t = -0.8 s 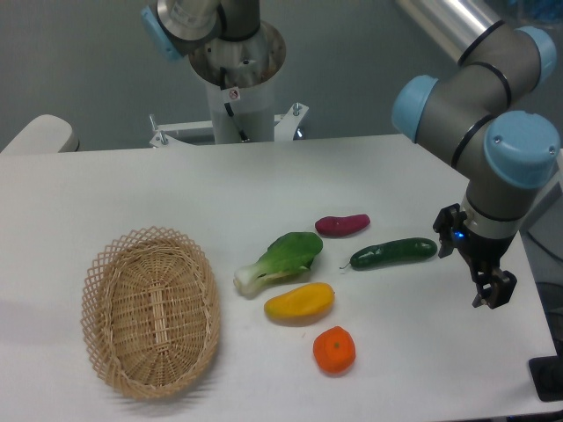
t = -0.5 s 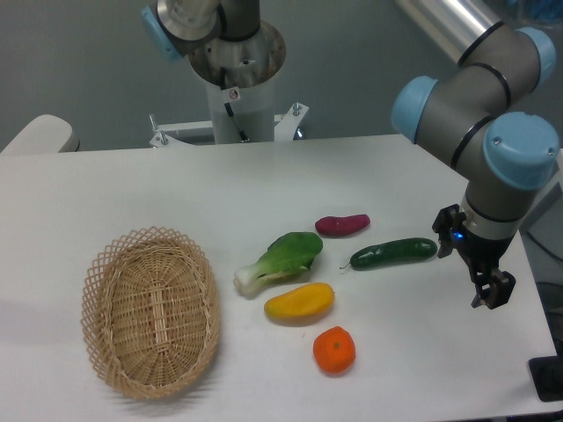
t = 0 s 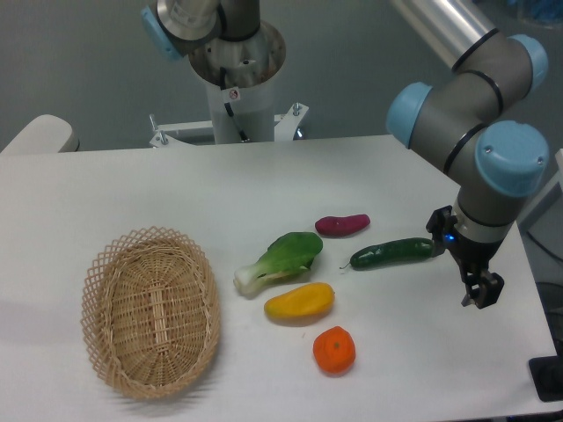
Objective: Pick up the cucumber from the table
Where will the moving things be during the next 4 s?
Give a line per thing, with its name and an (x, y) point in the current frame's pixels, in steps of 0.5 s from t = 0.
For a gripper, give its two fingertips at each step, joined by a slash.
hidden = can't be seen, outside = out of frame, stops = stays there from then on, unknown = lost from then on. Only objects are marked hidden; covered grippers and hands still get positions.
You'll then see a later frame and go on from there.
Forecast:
dark green cucumber: (393, 252) (393, 252) (393, 252) (393, 252) (393, 252) (402, 258) (413, 269) (386, 302) (354, 310)
gripper: (467, 301)/(438, 257) (457, 291)/(434, 248) (450, 281)/(432, 239) (429, 272)/(413, 231) (411, 267)/(396, 228) (410, 254)/(409, 252) (428, 265)/(427, 263) (400, 299)/(399, 297) (369, 306)/(368, 304)

